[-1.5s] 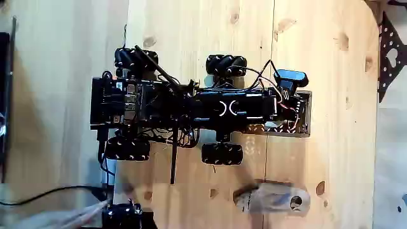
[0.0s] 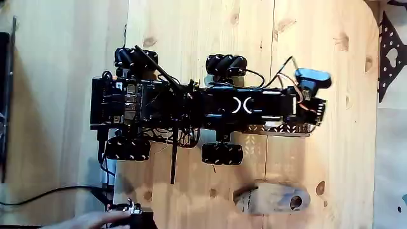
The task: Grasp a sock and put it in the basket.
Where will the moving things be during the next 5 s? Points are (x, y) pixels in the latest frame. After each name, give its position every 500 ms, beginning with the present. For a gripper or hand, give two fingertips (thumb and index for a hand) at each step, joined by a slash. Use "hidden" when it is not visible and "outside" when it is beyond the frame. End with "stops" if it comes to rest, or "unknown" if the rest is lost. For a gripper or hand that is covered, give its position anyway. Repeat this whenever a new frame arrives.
gripper: (323, 118)/(323, 118) (364, 138)/(364, 138) (385, 166)/(385, 166) (373, 200)/(378, 194) (328, 196)/(338, 184) (320, 203)/(331, 191) (297, 197)/(308, 188) (310, 206)/(321, 195) (296, 202)/(307, 190) (305, 211)/(315, 198) (297, 210)/(306, 199)

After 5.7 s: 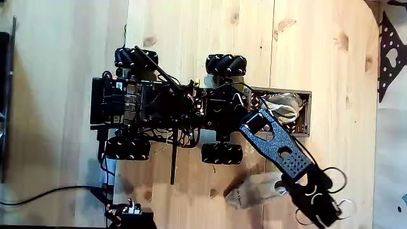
white sock: (262, 190) (300, 191) (319, 189) (299, 153) (292, 138) (293, 126) (292, 124) (294, 120) (297, 115) stops
human hand: outside outside outside (122, 228)/(147, 223) (123, 228)/(150, 217) (117, 228)/(143, 213) (115, 228)/(140, 212) (114, 228)/(139, 211) (113, 228)/(138, 209) (115, 228)/(140, 211) (112, 228)/(139, 207)
gripper: (290, 198)/(291, 198) (313, 199)/(314, 199) (350, 193)/(350, 193) (323, 158)/(323, 157) (322, 140)/(322, 139) (320, 122)/(320, 122) (314, 116)/(314, 115) (314, 113)/(318, 91) (319, 116)/(320, 111) (299, 125)/(299, 125) (292, 124)/(292, 124)

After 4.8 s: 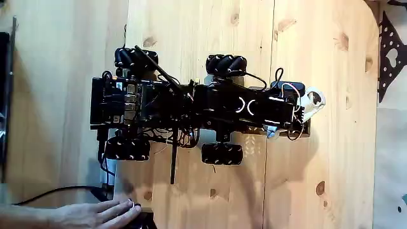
human hand: (114, 228)/(140, 208) (109, 227)/(137, 206) (126, 224)/(133, 201) (130, 221)/(135, 198) (132, 222)/(137, 195) outside outside outside outside outside outside
gripper: (292, 127)/(292, 127) (293, 125)/(293, 125) (302, 112)/(302, 112) (298, 117)/(298, 117) (296, 124)/(296, 123) (295, 128)/(295, 128) stops

